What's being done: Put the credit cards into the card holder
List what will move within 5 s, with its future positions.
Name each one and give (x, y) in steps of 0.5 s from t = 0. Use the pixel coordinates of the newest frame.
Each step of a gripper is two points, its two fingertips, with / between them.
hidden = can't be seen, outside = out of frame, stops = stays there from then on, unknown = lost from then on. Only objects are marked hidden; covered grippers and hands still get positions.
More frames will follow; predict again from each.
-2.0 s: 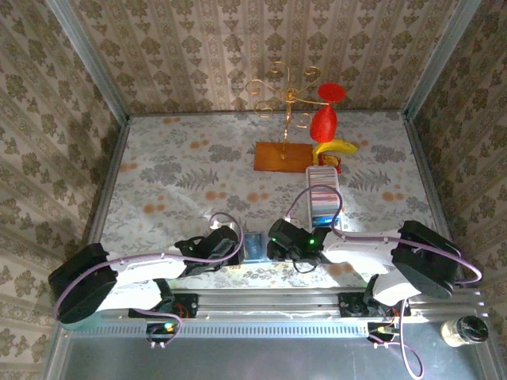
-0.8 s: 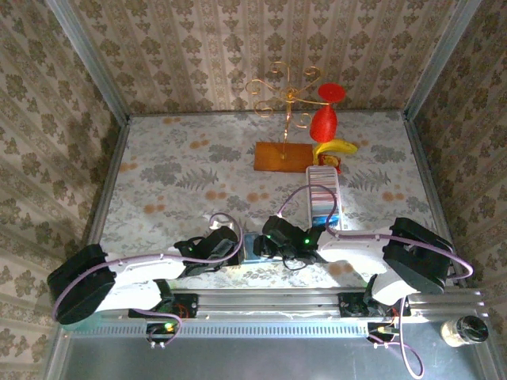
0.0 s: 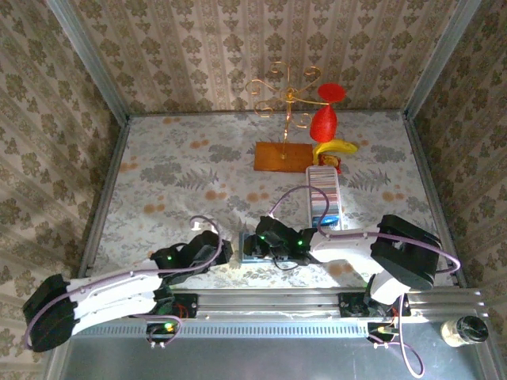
robot's left gripper: (227, 246)/(230, 245) (213, 249)/(216, 248) (210, 251)/(215, 249) (222, 248)/(231, 247) (228, 248)/(236, 247) (234, 249)/(240, 248) (237, 249)/(241, 249) (237, 250)/(240, 250) (234, 247)/(237, 247) (231, 247)/(235, 247) (235, 242)/(240, 241)
robot's right gripper: (247, 248)/(258, 250) (228, 244)/(239, 245) (220, 237)/(231, 238) (267, 250)/(280, 251) (269, 252)/(283, 253) (259, 250)/(276, 251) (247, 246)/(262, 249) (242, 243)/(256, 247) (239, 241)/(252, 245) (264, 235)/(279, 238) (301, 215)/(310, 196)

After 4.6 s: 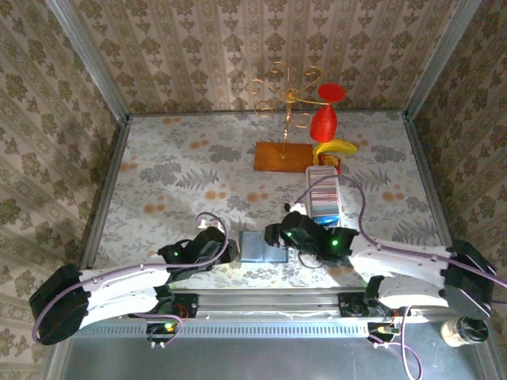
blue credit card: (325, 221) hidden hidden hidden hidden hidden hidden hidden (265, 239) stops
robot's left gripper: (232, 246)/(236, 245) (235, 242)/(240, 241) (235, 241)/(241, 241) (236, 242)/(242, 241) (237, 243)/(242, 242) (238, 244)/(243, 244) (236, 241)/(245, 241) (234, 245)/(245, 244) stops
robot's right gripper: (268, 232)/(282, 232) (314, 215)/(321, 195) (326, 222)/(324, 198) (324, 220)/(321, 203) (325, 216)/(324, 209) (325, 220)/(325, 220) (294, 217)/(294, 217) (271, 240)/(271, 240) stops

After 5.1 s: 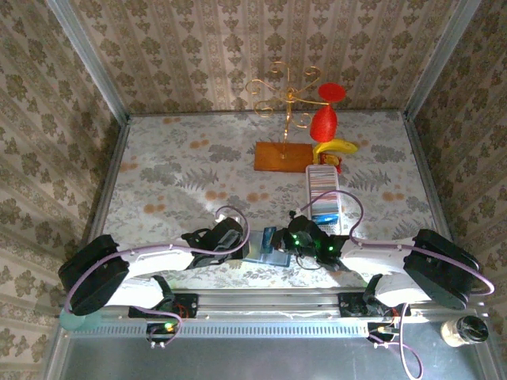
blue credit card: (269, 240) (271, 241) (273, 242) (271, 244) (268, 246) (265, 248) (259, 247) (257, 246) stops
robot's left gripper: (242, 246)/(247, 246) (243, 246)/(248, 246) (244, 246)/(249, 246) (244, 246)/(249, 246) (244, 246)/(249, 246) (245, 247)/(250, 247) (242, 248)/(247, 248) (241, 249)/(247, 248) (241, 249)/(247, 248) (241, 249)/(247, 248) (231, 249)/(241, 248)
robot's right gripper: (273, 239)/(273, 239) (274, 241)/(274, 241) (277, 241)/(277, 241) (274, 243)/(274, 243) (273, 246)/(273, 246) (270, 248)/(276, 250) (263, 245)/(266, 246) (264, 246)/(272, 248) (275, 251)/(284, 253) (267, 249)/(278, 251) (260, 246)/(270, 249)

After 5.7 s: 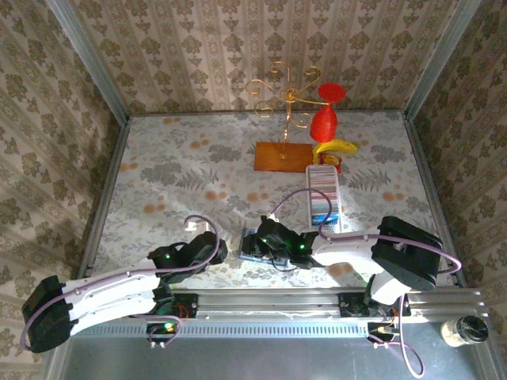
robot's left gripper: (214, 246)/(223, 244) (210, 247)/(219, 245) (210, 249)/(222, 247) (226, 243)/(238, 241) (232, 244)/(242, 243) (237, 247)/(244, 247) (238, 248)/(246, 248) (242, 251)/(248, 250) (233, 249)/(240, 248) (244, 238)/(250, 237) (251, 241)/(255, 241)
robot's right gripper: (245, 246)/(254, 248) (233, 244)/(242, 246) (248, 240)/(259, 242) (273, 250)/(285, 252) (272, 252)/(284, 254) (268, 250)/(280, 252) (269, 250)/(282, 252) (255, 243)/(267, 245) (246, 244)/(258, 247) (283, 203)/(297, 201) (319, 234)/(324, 207)

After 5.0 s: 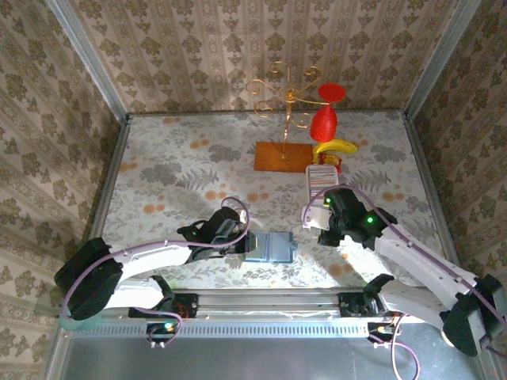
blue credit card: hidden hidden hidden hidden hidden (300, 213) (278, 237) (273, 242) (272, 238) (271, 240) (269, 242)
robot's left gripper: (251, 241)/(255, 241) (244, 241)/(253, 242) (241, 243)/(252, 243) (240, 243)/(251, 243) (240, 244)/(250, 244) (236, 246)/(250, 246) (240, 247)/(253, 247) stops
robot's right gripper: (321, 234)/(325, 206) (322, 220)/(322, 195) (324, 216)/(323, 202) (325, 216)/(324, 213) (326, 219)/(326, 219) (305, 205)/(305, 205) (279, 239)/(279, 239) stops

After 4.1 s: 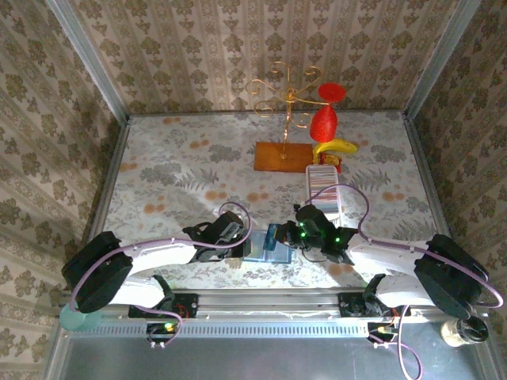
blue credit card: (272, 237) (270, 240) (269, 243) (268, 245) (263, 246) (260, 246) stops
robot's right gripper: (276, 234)/(276, 234) (276, 237)/(276, 237) (277, 238)/(277, 238) (272, 243)/(272, 243) (264, 243)/(268, 245) (268, 246)/(271, 247) (262, 246)/(267, 247) (270, 246)/(270, 246) stops

